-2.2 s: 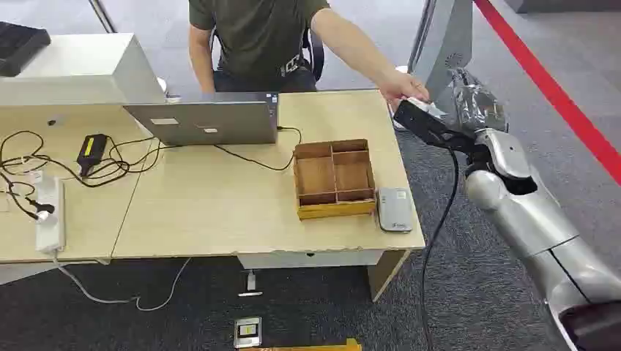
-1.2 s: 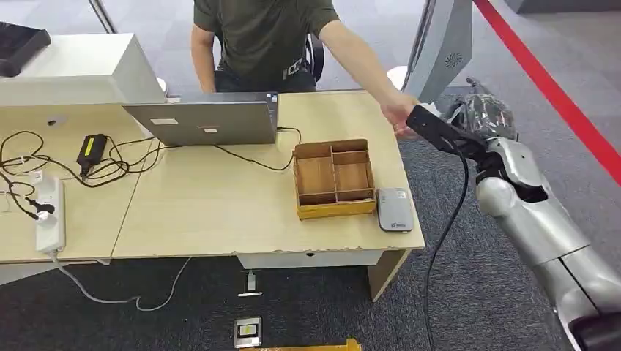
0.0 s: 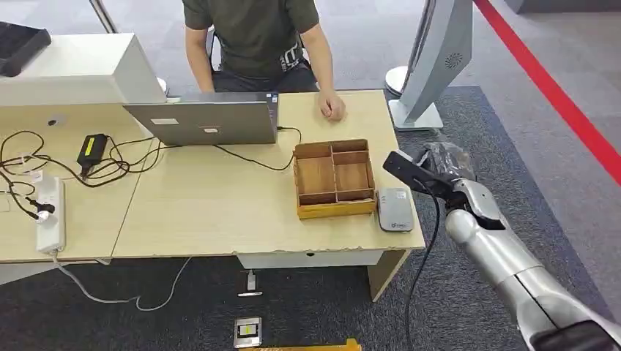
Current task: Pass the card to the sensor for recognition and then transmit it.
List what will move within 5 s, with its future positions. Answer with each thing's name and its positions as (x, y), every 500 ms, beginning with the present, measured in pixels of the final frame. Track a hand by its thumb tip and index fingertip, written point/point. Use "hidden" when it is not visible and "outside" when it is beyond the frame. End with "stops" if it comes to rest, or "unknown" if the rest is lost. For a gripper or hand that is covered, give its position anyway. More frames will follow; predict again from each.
white ID card: (413, 163) (401, 189) (393, 199) (390, 194) (394, 164) (381, 125) (356, 107) (357, 111) (335, 107) (310, 103) (305, 108)
robot hand: (415, 168)/(417, 160) (406, 193)/(408, 184) (398, 203)/(400, 195) (395, 199)/(397, 190) (400, 167)/(402, 159) (386, 129)/(388, 121) (361, 111)/(363, 102) (363, 115)/(365, 107) (372, 117)/(379, 93) (383, 121)/(393, 82) (398, 145)/(401, 104)
human hand: (322, 109)/(329, 116) (322, 110)/(329, 117) (322, 110)/(329, 117) (322, 110)/(329, 117) (322, 110)/(329, 117) (317, 99)/(324, 108) (326, 94)/(339, 104) (343, 105)/(353, 113) (327, 101)/(335, 107) (306, 96)/(314, 102) (295, 102)/(303, 116)

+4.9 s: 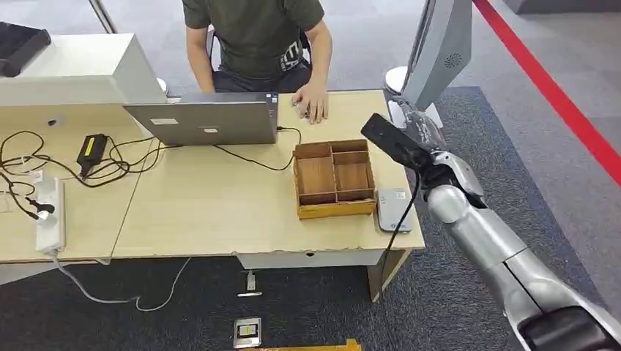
robot hand: (396, 135)/(397, 98) (405, 185)/(415, 130) (365, 214)/(388, 151) (353, 218)/(366, 156) (347, 216)/(345, 156) (350, 215)/(345, 159) (348, 219)/(343, 167) (342, 228)/(334, 176) (345, 228)/(338, 177) (349, 228)/(343, 177) (353, 229)/(348, 179)

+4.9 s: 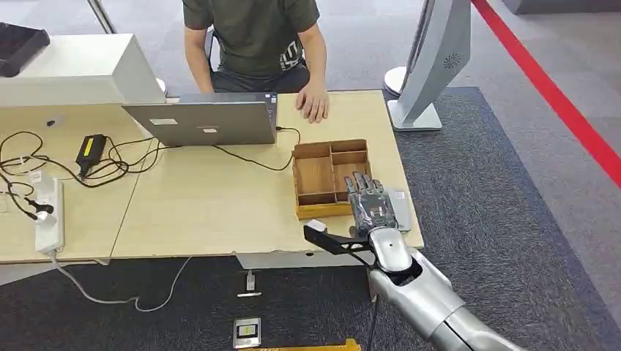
wooden organizer box: (335, 178) (335, 178) (335, 178) (335, 178) (335, 181) (336, 191) stops
robot hand: (351, 228)/(346, 178) (357, 230)/(352, 181) (360, 231)/(355, 183) (357, 231)/(353, 182) (353, 222)/(352, 197) (349, 213)/(349, 202) (346, 206)/(346, 195) (331, 171)/(330, 159) (316, 135)/(314, 123) (315, 114)/(312, 101) (320, 118)/(321, 93)
human hand: (298, 106)/(306, 117) (298, 106)/(306, 117) (298, 106)/(306, 117) (298, 106)/(306, 117) (298, 106)/(306, 117) (298, 106)/(306, 117) (298, 104)/(306, 115) (297, 94)/(305, 103) (295, 84)/(304, 92) (304, 90)/(312, 97) (311, 94)/(318, 99)

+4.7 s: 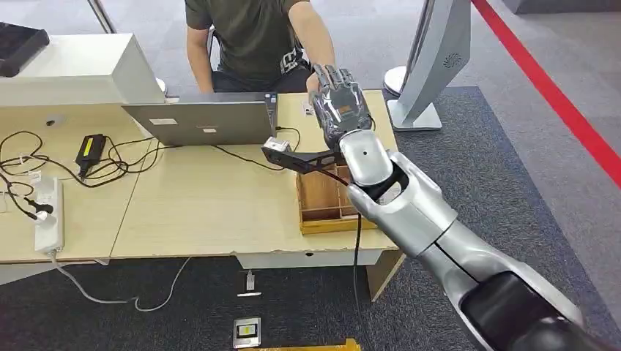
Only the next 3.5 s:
robot hand: (317, 109)/(314, 96) (322, 124)/(325, 91) (327, 140)/(336, 85) (397, 131)/(428, 85) (518, 182)/(545, 152) (558, 291)/(587, 261) outside outside

